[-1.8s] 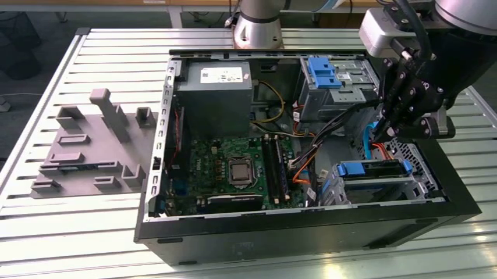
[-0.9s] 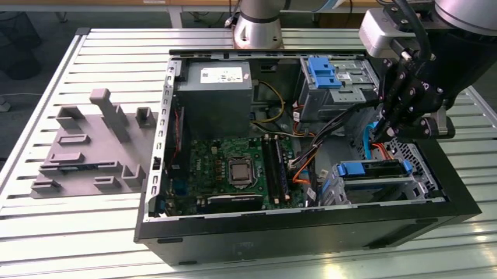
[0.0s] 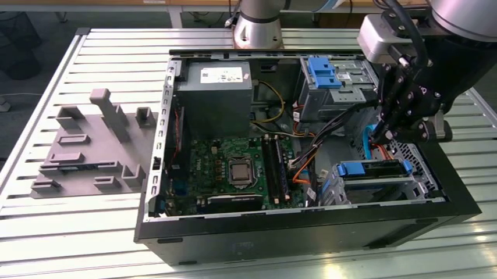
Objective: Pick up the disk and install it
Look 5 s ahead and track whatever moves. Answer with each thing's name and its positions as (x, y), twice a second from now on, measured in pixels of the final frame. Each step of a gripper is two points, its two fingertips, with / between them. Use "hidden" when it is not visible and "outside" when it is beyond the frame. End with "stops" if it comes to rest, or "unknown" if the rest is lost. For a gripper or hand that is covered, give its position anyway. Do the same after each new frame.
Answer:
gripper: (380, 137)/(381, 141) (381, 141)/(382, 144) (381, 146)/(382, 149) (379, 148)/(381, 152) (379, 150)/(380, 154) (379, 151)/(380, 155) (379, 155)/(381, 158) stops

